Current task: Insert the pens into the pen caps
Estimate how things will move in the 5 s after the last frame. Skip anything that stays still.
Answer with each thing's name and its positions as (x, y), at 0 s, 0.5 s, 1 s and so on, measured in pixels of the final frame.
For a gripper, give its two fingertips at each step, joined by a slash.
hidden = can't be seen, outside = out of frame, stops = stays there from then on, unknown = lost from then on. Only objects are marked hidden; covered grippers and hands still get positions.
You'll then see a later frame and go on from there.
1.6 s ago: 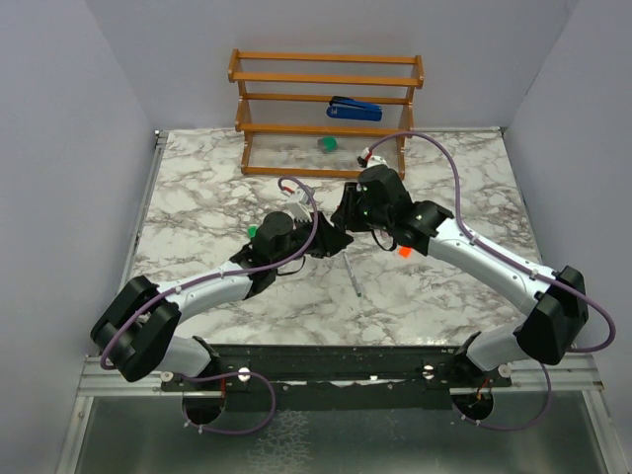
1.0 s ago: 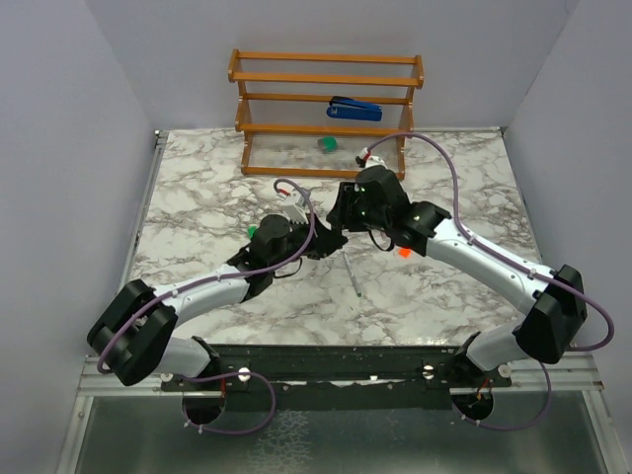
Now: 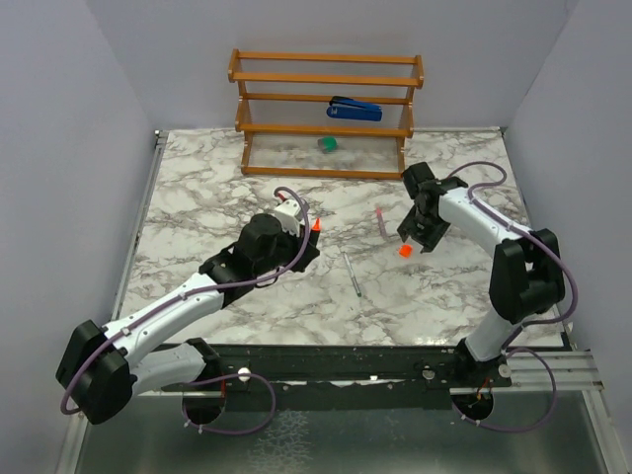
black highlighter with orange tip: (314, 234) (314, 238) (314, 242) (314, 246) (313, 249) (315, 248) stops
orange highlighter cap: (405, 251) (405, 251) (404, 252) (404, 253) (406, 257) (378, 241) (343, 223) (322, 219) (322, 225) (325, 225) (324, 230)
robot's left gripper: (317, 251)/(318, 251) (314, 260)/(315, 260) (314, 260)/(316, 261) (315, 261)/(316, 262) (313, 264)/(314, 265) (314, 261)/(315, 261) (321, 262)/(322, 263) stops
robot's right gripper: (408, 240)/(423, 250) (404, 247)/(416, 255) (403, 247)/(414, 253) (404, 248)/(412, 254) (407, 251)/(412, 255) (390, 234)/(397, 237) (342, 210)/(350, 211) (317, 211)/(324, 210) (320, 216)/(327, 216) (324, 212)/(331, 212) (321, 223)/(329, 223)

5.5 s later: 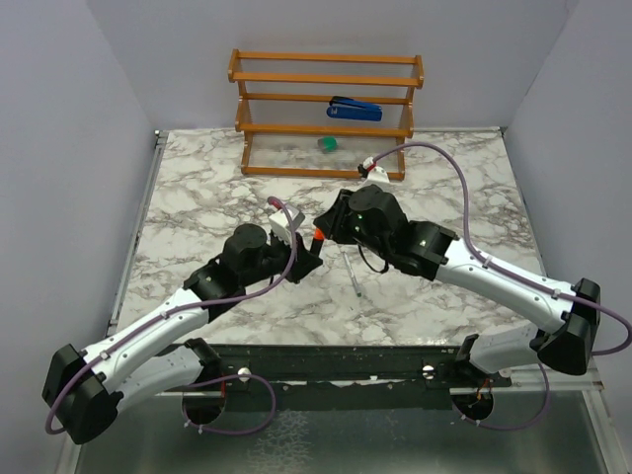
black highlighter with orange tip: (316, 246) (318, 244) (318, 242) (318, 240) (319, 238) (319, 240) (319, 242) (318, 244) (318, 244) (320, 244) (317, 230)
orange highlighter cap: (319, 233) (321, 230) (321, 228) (321, 226) (321, 225) (320, 226) (319, 229) (318, 233) (317, 233) (319, 233) (317, 217)
robot's left gripper: (320, 257)/(321, 258) (324, 254)/(325, 255) (323, 253)/(325, 254) (324, 249)/(326, 250) (326, 247)/(327, 248) (326, 247)/(327, 248) (324, 250)/(326, 251) (323, 254)/(325, 255) (324, 252)/(325, 253) (324, 252)/(326, 253) (322, 240)/(324, 241)
robot's right gripper: (318, 222)/(325, 222) (319, 219)/(326, 220) (319, 220)/(326, 219) (318, 216)/(324, 215) (316, 217)/(322, 216) (316, 219)/(323, 216) (314, 224)/(320, 221) (312, 228)/(317, 225) (314, 227)/(320, 224) (316, 228)/(322, 225) (320, 238)/(345, 228)

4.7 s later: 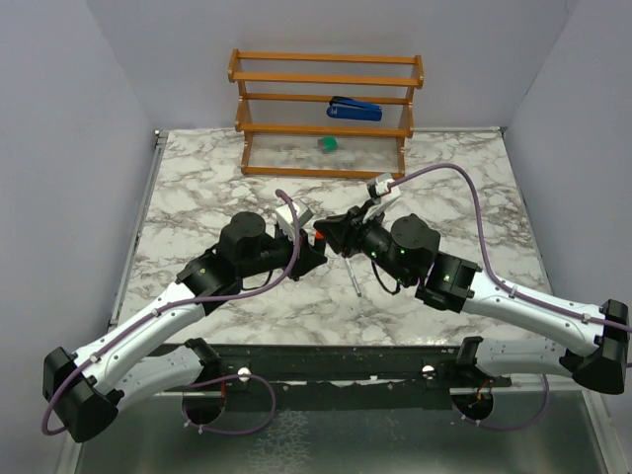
black highlighter with orange tip: (320, 244) (315, 222) (295, 219) (288, 232) (283, 241) stops
orange highlighter cap: (319, 233) (316, 209) (296, 206) hidden hidden hidden (280, 225) hidden (280, 225) stops
thin white pen: (352, 274) (352, 274) (352, 274) (352, 274) (352, 274) (352, 274) (352, 274) (352, 274) (334, 250) (313, 228) (305, 223)
robot's left gripper: (325, 252)/(326, 253) (322, 235)/(323, 236) (298, 239)/(300, 240) (286, 250)/(288, 249) (279, 254)/(281, 254) (274, 252)/(293, 248) (271, 222)/(295, 218) (266, 213)/(291, 211) (281, 240)/(302, 245) (292, 238)/(308, 246) (301, 226)/(312, 232)
robot's right gripper: (316, 228)/(323, 225) (328, 237)/(360, 226) (355, 236)/(387, 226) (364, 258)/(396, 249) (351, 281)/(381, 270) (341, 261)/(369, 252) (339, 262)/(356, 256) (342, 262)/(347, 260) (334, 248)/(335, 248) (306, 201)/(307, 201) (299, 205)/(299, 205)

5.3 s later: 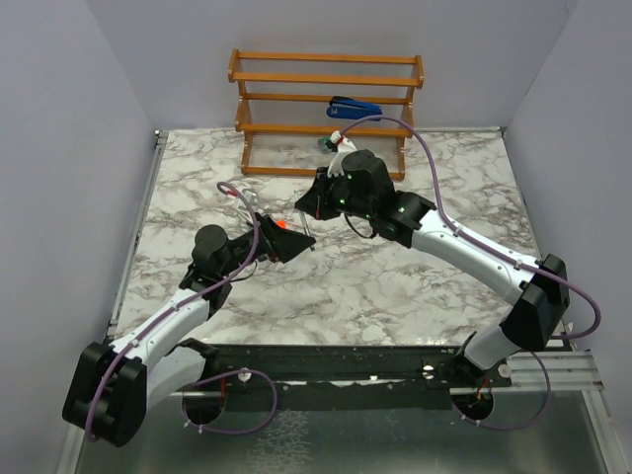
thin white pen: (304, 222) (304, 224) (303, 226) (305, 227) (305, 227) (282, 221) (260, 214) (250, 212) (253, 215) (254, 216) (268, 226)
small purple pen cap: hidden hidden hidden hidden hidden hidden (298, 238) (298, 238) (298, 238) (298, 238) (304, 212)
robot's left gripper: (305, 234)/(315, 238) (311, 238)/(322, 242) (315, 236)/(316, 236) (317, 237)/(318, 237) (317, 238)/(318, 238) (295, 233)/(295, 233) (262, 228)/(263, 228) (262, 231)/(262, 231) (264, 232)/(265, 232) (265, 233)/(266, 233) (271, 243)/(271, 243)
robot's right gripper: (298, 204)/(298, 204) (297, 207)/(297, 207) (297, 208)/(298, 208) (300, 209)/(301, 209) (300, 202)/(321, 197) (337, 156)/(360, 159) (307, 214)/(317, 213) (292, 228)/(300, 226) (295, 238)/(303, 236) (296, 234)/(297, 234) (313, 232)/(313, 232)

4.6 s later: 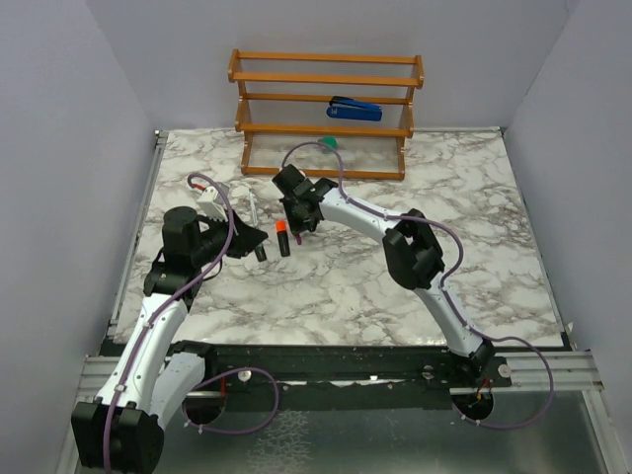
thin white pen: (255, 216) (271, 228) (286, 236) (299, 240) stops
small purple pen cap: (298, 238) (306, 206) (308, 188) (303, 192) (293, 203) (295, 199) stops
robot's left gripper: (265, 233)/(266, 233) (274, 243)/(274, 243) (306, 256)/(306, 256) stops
robot's right gripper: (296, 233)/(296, 233) (312, 215)/(312, 215) (308, 182)/(308, 182) (304, 180)/(305, 180) (294, 192)/(295, 192) (297, 186)/(298, 186) (298, 183)/(298, 183) (299, 187)/(299, 187) stops

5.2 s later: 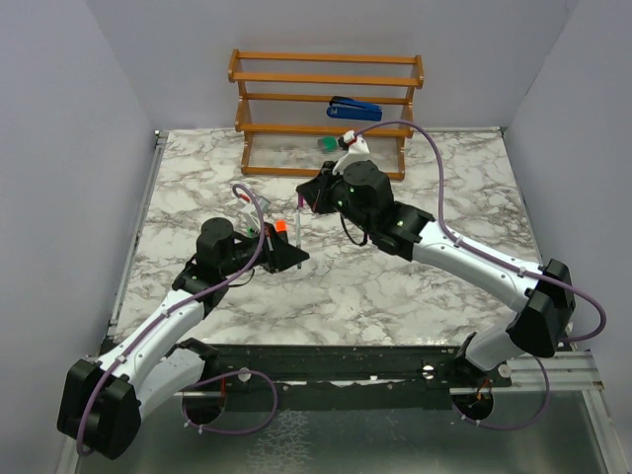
thin white pen: (298, 240) (298, 240) (298, 240) (298, 240) (298, 240) (300, 240) (298, 234) (294, 220) (275, 170) (290, 217) (297, 231)
small purple pen cap: (300, 199) (296, 199) (297, 199) (297, 203) (298, 211) (302, 215) (301, 209) (295, 197) (270, 144) (290, 193) (299, 207)
robot's left gripper: (308, 254)/(309, 254) (308, 254)/(309, 254) (308, 254)/(308, 254) (308, 255)/(308, 255) (307, 254)/(308, 254) (308, 252)/(309, 252) (305, 244)/(305, 244) (301, 236)/(301, 236) (285, 182)/(286, 182) (300, 239)/(301, 240) (308, 247)/(308, 247)
robot's right gripper: (301, 187)/(301, 187) (298, 186)/(298, 186) (298, 187)/(298, 187) (299, 190)/(299, 190) (297, 198)/(298, 198) (303, 205)/(303, 205) (303, 202)/(303, 202) (299, 203)/(299, 203) (296, 275)/(298, 274) (312, 187)/(330, 182) (284, 187)/(297, 179)

